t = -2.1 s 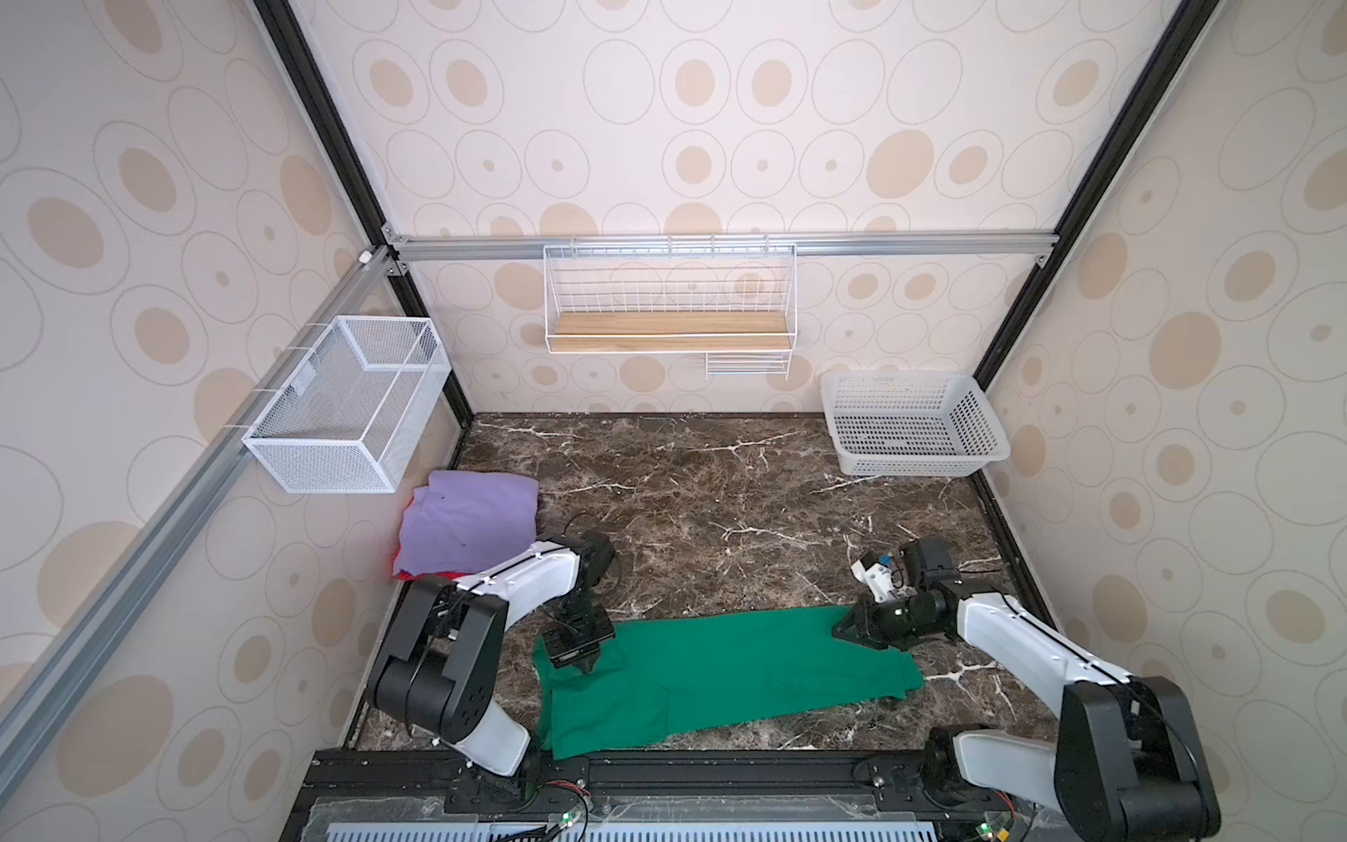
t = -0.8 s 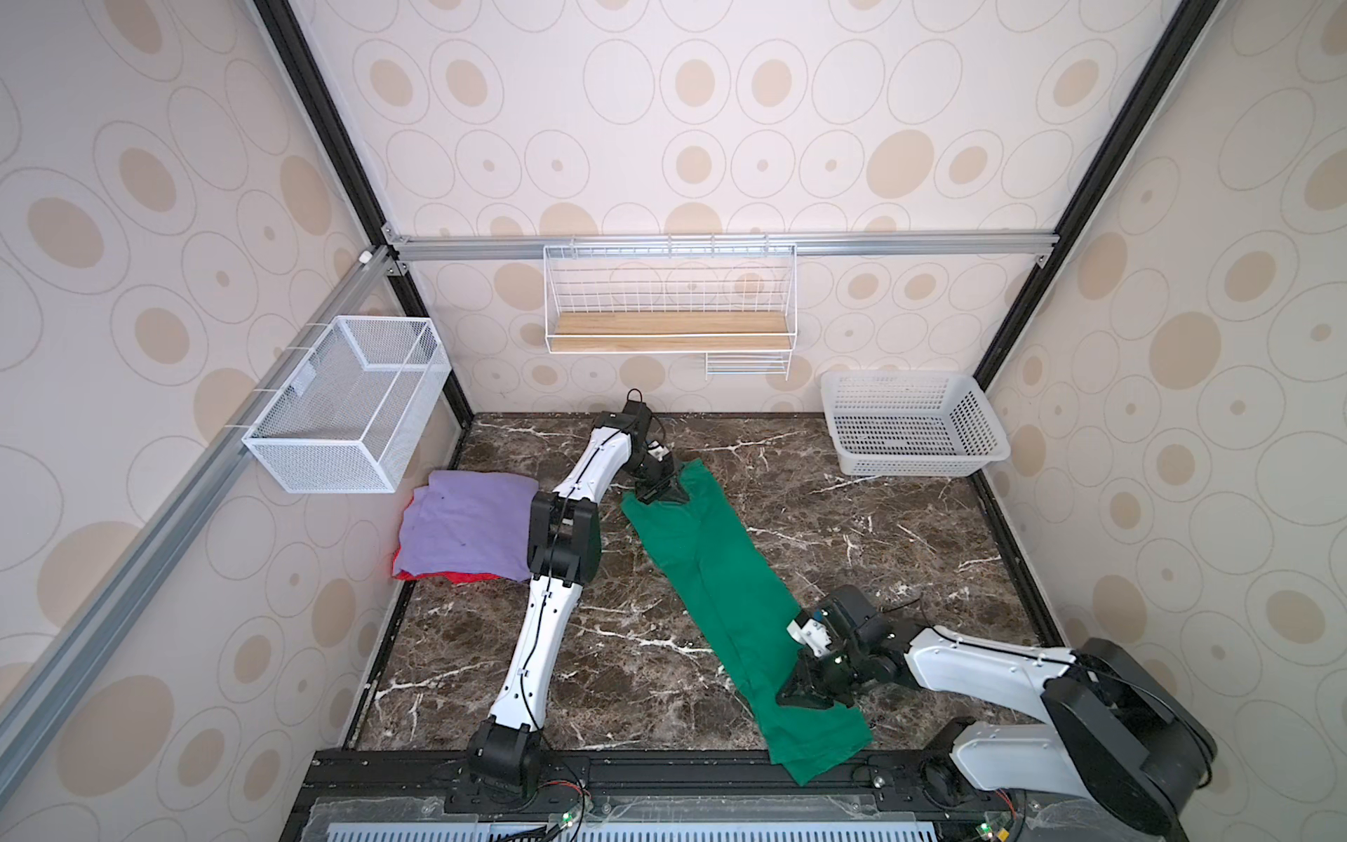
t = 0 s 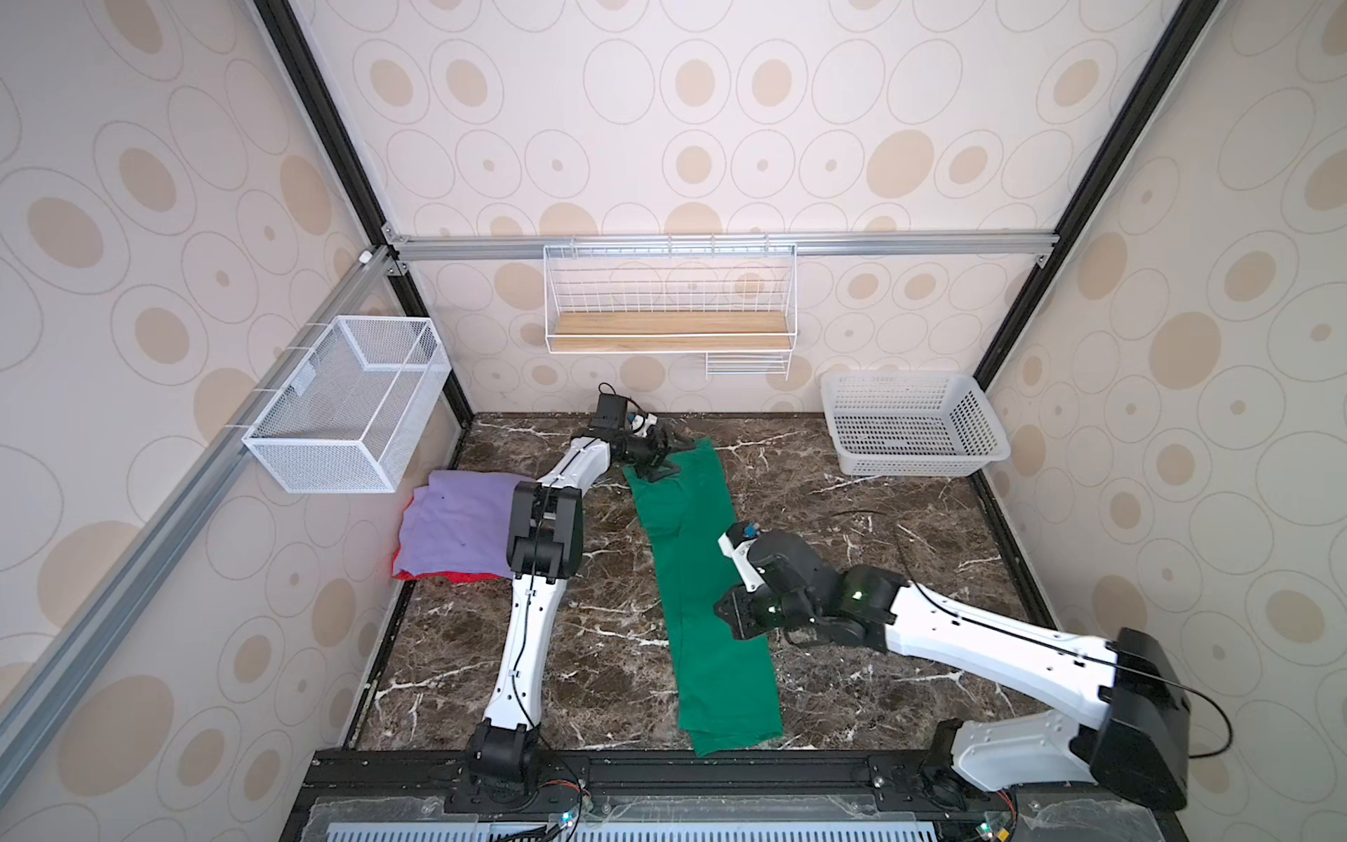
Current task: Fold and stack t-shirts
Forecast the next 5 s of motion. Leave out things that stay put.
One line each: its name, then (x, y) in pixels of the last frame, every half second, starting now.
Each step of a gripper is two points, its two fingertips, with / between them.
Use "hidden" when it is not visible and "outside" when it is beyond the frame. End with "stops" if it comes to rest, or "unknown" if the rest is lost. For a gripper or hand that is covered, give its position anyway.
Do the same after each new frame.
green t-shirt: (705, 596) (705, 596) (705, 596) (704, 594) (703, 590) (701, 585) (697, 568) (693, 553) stops
left gripper: (676, 472)/(695, 444) (689, 580)/(702, 565) (698, 656)/(708, 643) (700, 705)/(708, 693) (692, 705)/(699, 694) (684, 705)/(690, 695) (679, 672)/(686, 663) (673, 633)/(679, 625) (673, 611)/(683, 599) (691, 624)/(704, 612) (706, 643)/(717, 636)
right gripper: (716, 608)/(735, 634) (783, 660)/(798, 685) (771, 683)/(782, 698) (758, 696)/(766, 704) (751, 692)/(759, 699) (745, 688)/(751, 695) (730, 654)/(736, 660) (727, 613)/(733, 617) (726, 589)/(732, 593) (734, 568)/(742, 574) (756, 572)/(765, 580)

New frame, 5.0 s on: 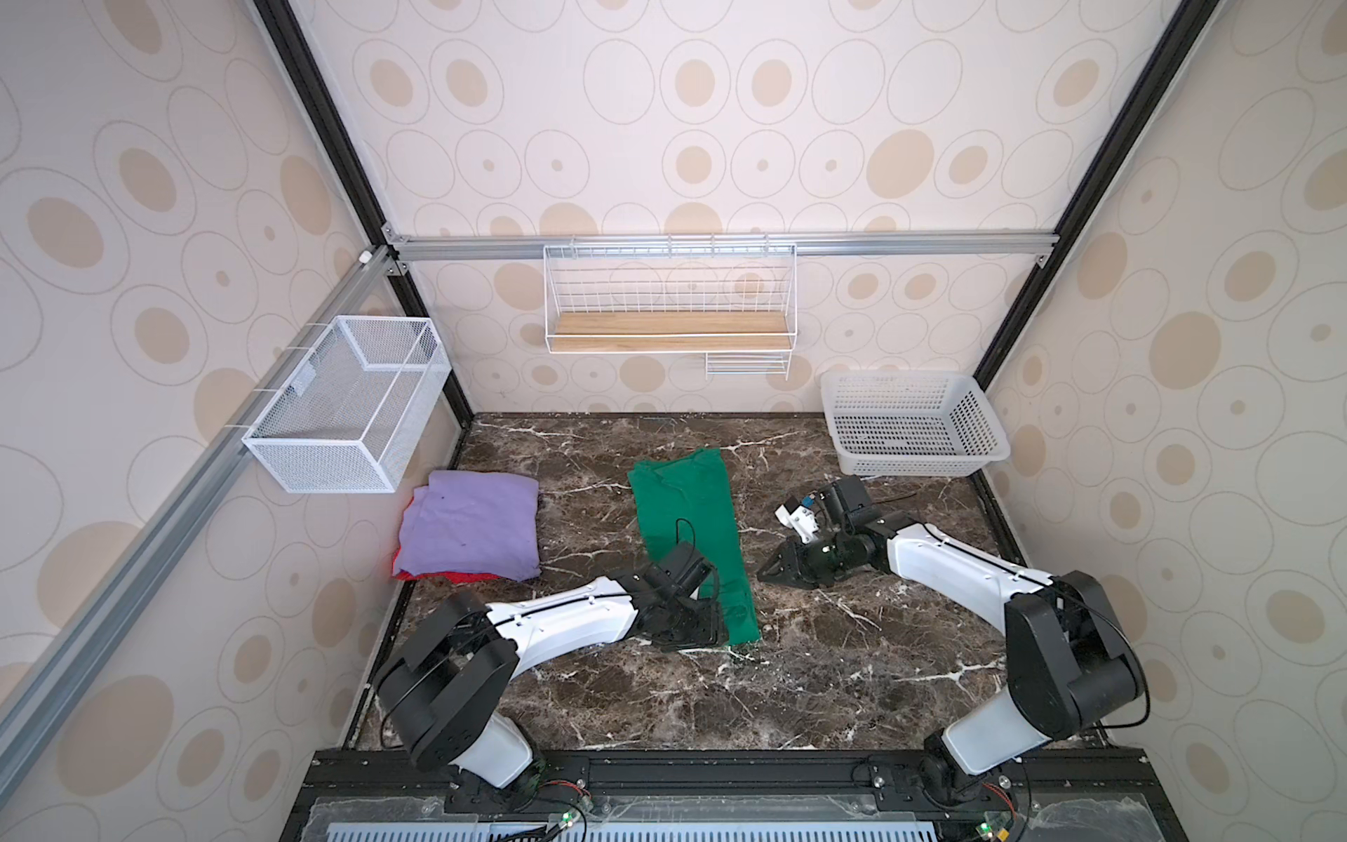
green t-shirt: (692, 549) (695, 547) (695, 547) (695, 547) (695, 547) (693, 546) (688, 543) (688, 543) (697, 575) (702, 620) (703, 629)
left gripper: (707, 644)/(718, 638) (732, 621)/(741, 617) (724, 585)/(734, 581) (713, 543)/(726, 539) (692, 573)/(701, 570) (691, 578)/(699, 576) (687, 568)/(695, 566) (700, 577)/(709, 575) (716, 631)/(725, 627) (720, 668)/(728, 662) (681, 568)/(688, 553)
right gripper: (758, 573)/(766, 581) (768, 598)/(777, 606) (755, 601)/(762, 608) (738, 602)/(744, 606) (712, 572)/(719, 576) (712, 555)/(719, 560) (731, 539)/(739, 545) (734, 548)/(742, 554) (745, 558)/(753, 564) (749, 563)/(757, 570) (743, 525)/(751, 533)

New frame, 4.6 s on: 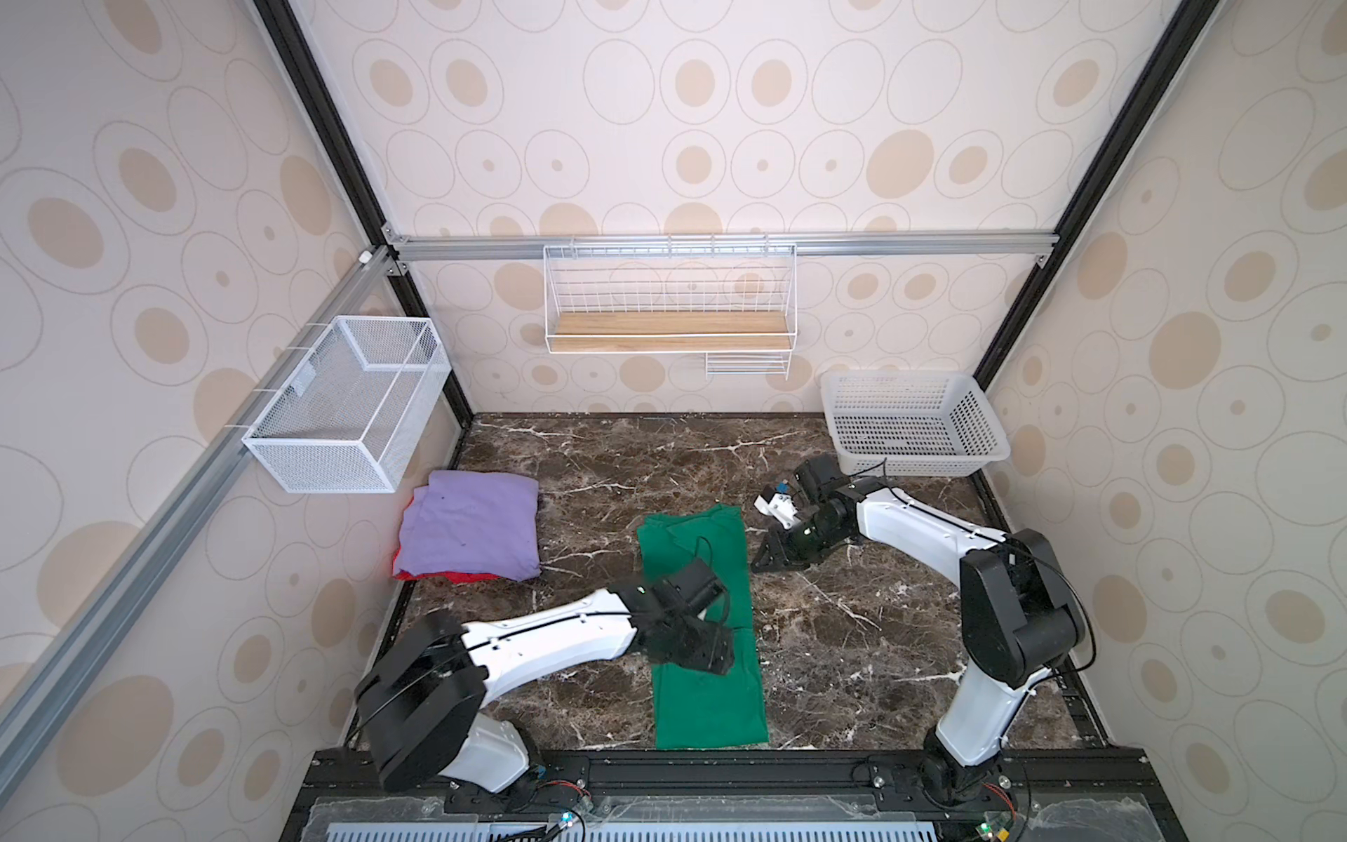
green t-shirt: (703, 629) (703, 629) (703, 629) (703, 629) (703, 634) (703, 641) (705, 666) (707, 681) (709, 692) (712, 702) (713, 705)
left gripper: (720, 674)/(728, 667) (671, 541)/(678, 524) (665, 530)/(671, 516) (661, 528)/(667, 522) (659, 533)/(665, 526) (648, 540)/(655, 532) (649, 590)/(656, 581) (661, 626)/(671, 618) (675, 656)/(689, 649) (689, 687)/(705, 681) (702, 721)/(714, 715)
right gripper: (749, 564)/(758, 570) (741, 516)/(749, 524) (735, 512)/(743, 520) (728, 516)/(735, 520) (728, 524)/(735, 528) (735, 564)/(742, 570) (743, 625)/(750, 631) (753, 677)/(761, 684) (764, 727)/(773, 733) (769, 752)/(779, 758) (751, 681)/(759, 688)

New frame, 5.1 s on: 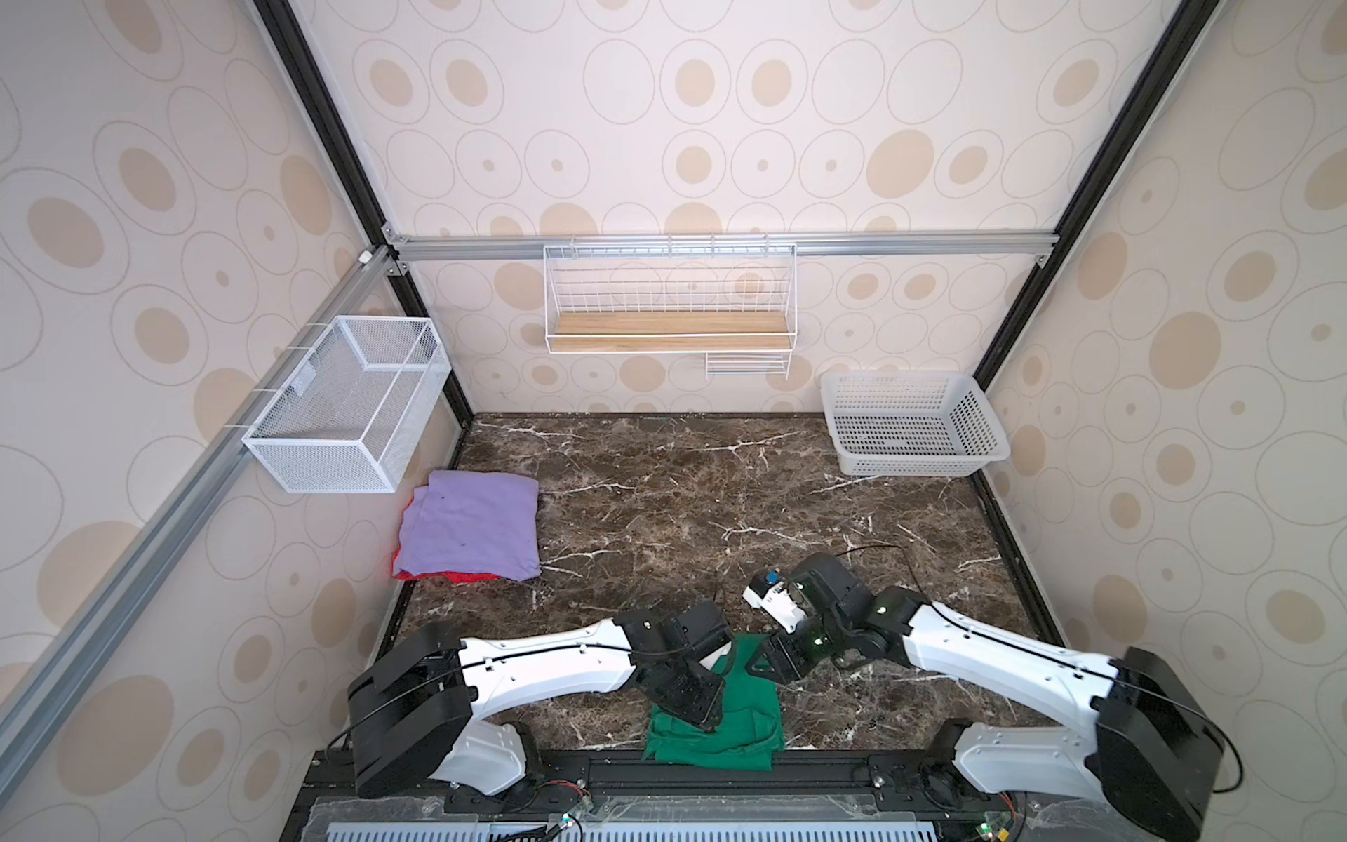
green t-shirt: (714, 705) (715, 704) (716, 706) (712, 702) (710, 689) (710, 674) (711, 658) (715, 659) (681, 639) (590, 577) (513, 528)
left gripper: (705, 728)/(716, 722) (684, 766)/(696, 760) (674, 744)/(687, 741) (677, 698)/(689, 696) (679, 680)/(691, 678) (681, 673)/(693, 671) (684, 667)/(694, 664) (677, 665)/(687, 662) (642, 634)/(652, 630) (570, 555)/(579, 552) (510, 493)/(518, 491)
right gripper: (747, 667)/(756, 674) (724, 659)/(732, 664) (724, 661)/(733, 665) (724, 662)/(732, 666) (729, 657)/(738, 661) (740, 646)/(750, 652) (751, 636)/(762, 642) (762, 634)/(772, 640) (767, 632)/(777, 639) (763, 630)/(773, 637) (757, 627)/(768, 635)

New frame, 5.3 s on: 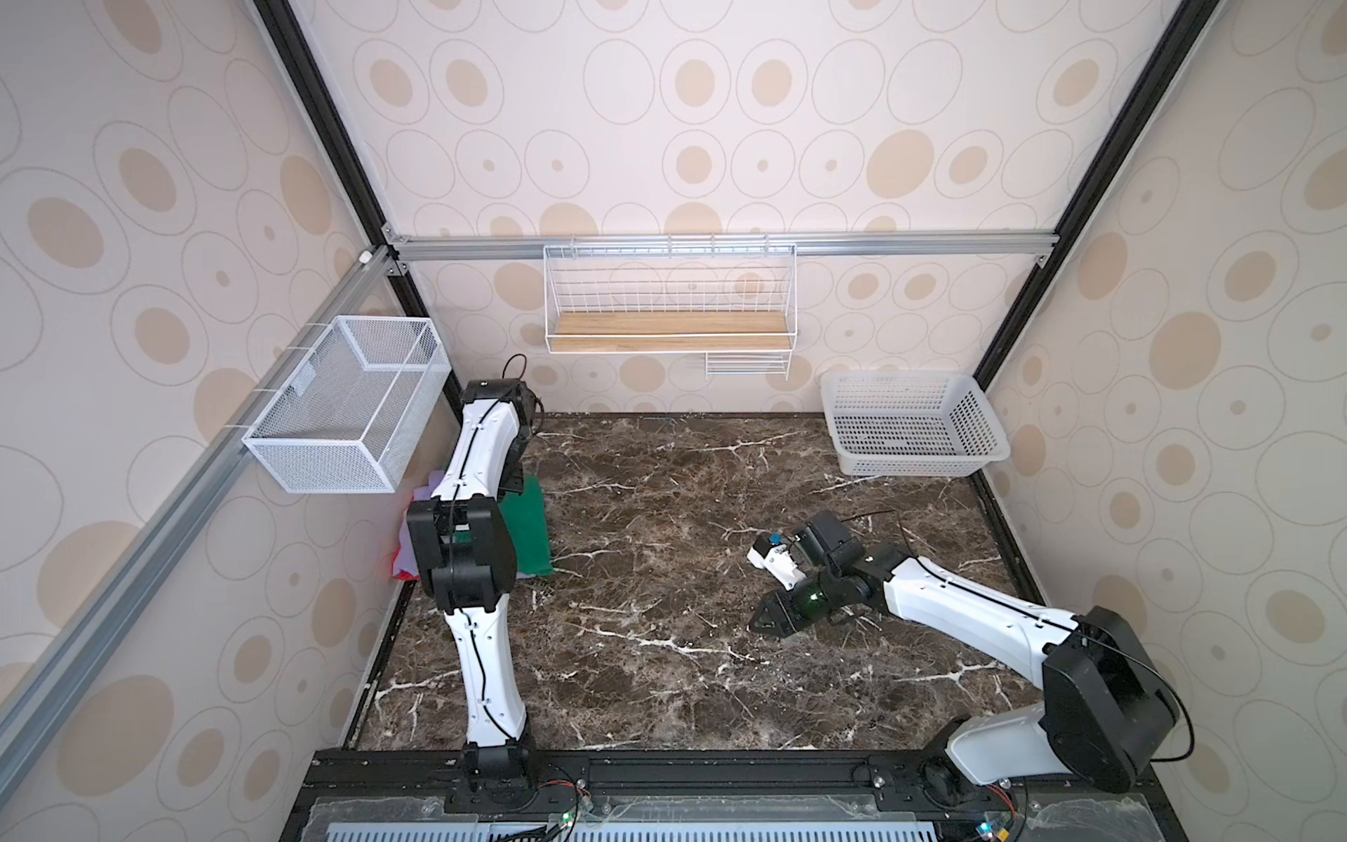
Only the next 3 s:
green t-shirt: (497, 528) (463, 526) (452, 533) stops
left gripper: (505, 495)/(513, 493) (488, 480)/(497, 478) (490, 505)/(507, 501) (495, 519)/(527, 515) (500, 532)/(547, 530) (505, 535)/(560, 533) (512, 533)/(568, 531)
right gripper: (749, 625)/(760, 634) (747, 625)/(758, 634) (751, 615)/(762, 625) (814, 589)/(840, 592) (876, 563)/(919, 558) (883, 548)/(934, 543) (881, 543)/(936, 539)

